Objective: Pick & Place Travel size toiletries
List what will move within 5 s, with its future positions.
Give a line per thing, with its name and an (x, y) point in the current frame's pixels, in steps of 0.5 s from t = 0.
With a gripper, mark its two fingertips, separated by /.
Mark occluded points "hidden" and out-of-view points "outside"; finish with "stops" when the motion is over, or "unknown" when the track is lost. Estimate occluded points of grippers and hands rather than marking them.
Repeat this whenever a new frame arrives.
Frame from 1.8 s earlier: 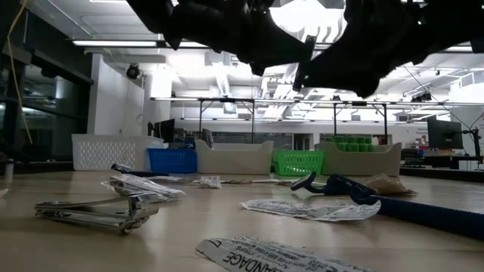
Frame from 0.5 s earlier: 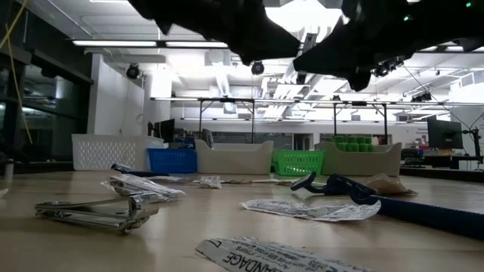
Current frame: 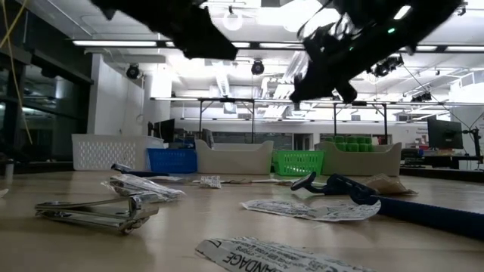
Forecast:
small metal nail clipper: (298, 90) (301, 113) hidden hidden hidden hidden hidden hidden hidden hidden hidden
robot's left gripper: (234, 58)/(236, 53) (197, 64)/(197, 58) (192, 69)/(192, 62) (191, 69)/(191, 61) (191, 69)/(191, 61) (191, 69)/(190, 61) (188, 76)/(188, 67) (172, 89)/(170, 81) (133, 101)/(111, 95) (151, 152)/(109, 154) (143, 193)/(101, 201)
robot's right gripper: (291, 99)/(292, 99) (296, 119)/(297, 119) (297, 138)/(303, 139) (306, 120)/(313, 124) (323, 68)/(326, 73) (359, 46)/(358, 53) (380, 42)/(377, 50) (399, 75)/(395, 83) stops

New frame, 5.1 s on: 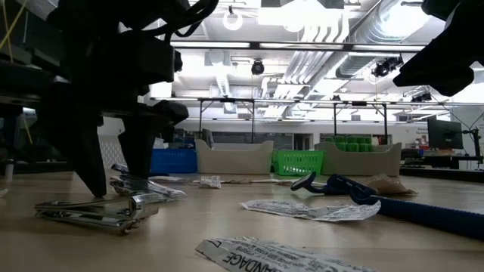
plastic-wrapped nail clipper: (144, 188) (141, 189) (154, 183) (178, 170) (193, 163) (215, 149) (269, 107) (306, 73) (313, 65) (315, 90) (315, 133)
blue disposable razor: (334, 187) (334, 187) (334, 187) (334, 187) (334, 187) (334, 187) (334, 187) (334, 187) (334, 187) (345, 187) (364, 188)
tan and white wrapped bandage: (384, 185) (384, 185) (384, 185) (384, 185) (384, 185) (384, 185) (384, 185) (384, 185) (384, 185) (397, 188) (418, 192)
robot's left gripper: (141, 194)/(104, 200) (124, 198)/(113, 199) (134, 186)/(124, 187) (153, 174)/(144, 176) (164, 171)/(156, 173) (198, 158)/(193, 160) (265, 116)/(263, 116) (280, 99)/(279, 100) (289, 87)/(288, 87) stops
robot's right gripper: (401, 73)/(396, 82) (401, 72)/(396, 81) (400, 66)/(394, 76) (404, 74)/(398, 82) (409, 89)/(402, 97) (396, 98)/(392, 103) (365, 122)/(365, 124) (308, 95)/(308, 106) (288, 65)/(290, 75) (291, 67)/(292, 69) (291, 65)/(291, 68)

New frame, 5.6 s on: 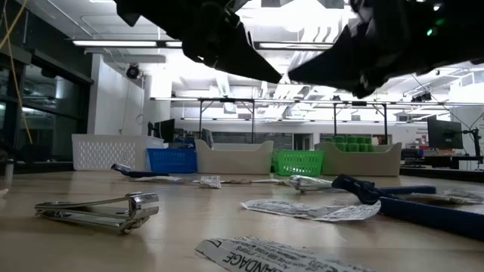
plastic-wrapped nail clipper: (315, 184) (315, 184) (315, 184) (315, 184) (320, 184) (315, 183) (303, 130) (299, 131) (298, 153) hidden hidden
robot's left gripper: (279, 80)/(279, 81) (269, 93)/(268, 93) (271, 101)/(270, 100) (226, 86)/(224, 85) (178, 94)/(173, 90) (149, 117)/(143, 115) (149, 116)/(142, 114) (151, 112)/(144, 109) (151, 112)/(144, 109) (136, 120)/(122, 116) (135, 137)/(84, 133)
robot's right gripper: (288, 76)/(288, 76) (308, 104)/(308, 104) (330, 154)/(322, 155) (308, 175)/(297, 173) (331, 198)/(315, 194) (329, 206)/(326, 205) (296, 135)/(296, 135) (292, 131)/(294, 132) (290, 139)/(302, 139) (306, 103)/(313, 112) (330, 60)/(330, 76)

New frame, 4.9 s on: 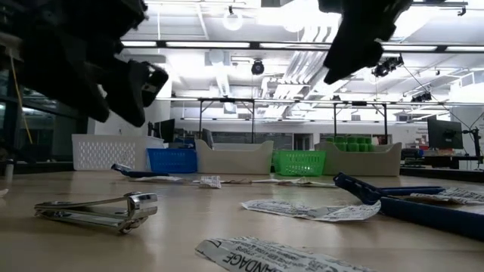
large silver nail clipper: (100, 214) (100, 214) (100, 214) (100, 214) (197, 175) (236, 151) (255, 133) (274, 115) (273, 115) (273, 116) (275, 109)
robot's left gripper: (140, 124)/(104, 119) (118, 178)/(22, 188) (113, 215)/(44, 231) (68, 237)/(51, 241) (185, 179)/(179, 181) (236, 149)/(232, 150) (247, 139)/(244, 140) (262, 124)/(259, 125) (261, 124)/(259, 125) (260, 125)/(258, 126) (253, 125)/(248, 127)
robot's right gripper: (325, 68)/(326, 83) (348, 40)/(345, 60) (361, 26)/(355, 51) (360, 21)/(355, 46) (328, 83)/(321, 100) (290, 129)/(288, 136) (283, 119)/(279, 125) (278, 125)/(278, 126) (278, 125)/(277, 126) (275, 121)/(274, 122) (271, 122)/(272, 124)

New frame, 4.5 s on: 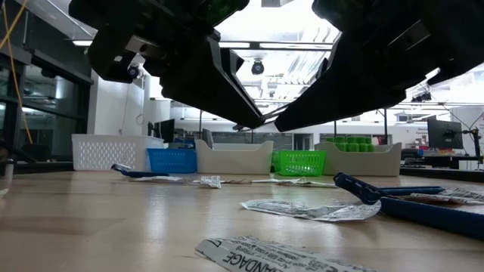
large silver nail clipper: (273, 116) (275, 109) (278, 103) (290, 113) (304, 128) (306, 153) hidden hidden hidden hidden hidden
robot's left gripper: (260, 125)/(258, 126) (253, 125)/(248, 127) (213, 110)/(204, 115) (198, 102)/(191, 107) (197, 107)/(191, 112) (196, 107)/(192, 112) (177, 101)/(173, 103) (160, 73)/(158, 69) (155, 75)/(151, 71) (154, 76)/(150, 72) (152, 78)/(148, 75)
robot's right gripper: (275, 121)/(274, 122) (271, 122)/(272, 124) (280, 110)/(282, 111) (300, 111)/(303, 112) (306, 128)/(309, 128) (298, 123)/(303, 124) (307, 100)/(310, 102) (347, 74)/(343, 79) (367, 139)/(345, 142) (376, 200)/(354, 192) (368, 207)/(359, 204)

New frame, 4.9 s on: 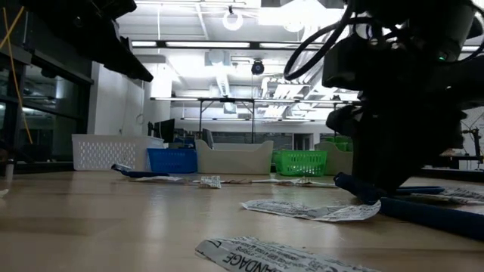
blue disposable razor: (390, 190) (416, 195) (442, 200) (475, 203) (475, 206) (475, 206) (475, 206) (475, 206) (473, 205) (469, 205) (466, 205)
blue disposable razor: (414, 210) (392, 210) (369, 210) (356, 210) (349, 210) (349, 210) (349, 210) (349, 210) (346, 210) (343, 210) (338, 211)
white wrapped bandage: (312, 210) (280, 214) (249, 219) (236, 221) stops
robot's right gripper: (372, 208)/(358, 203) (354, 201)/(352, 200) (322, 169)/(322, 169) (381, 162)/(380, 162) (477, 116)/(418, 127) outside/(459, 150) outside/(438, 190) outside/(447, 191) outside/(469, 196) outside/(450, 195) outside/(451, 220)

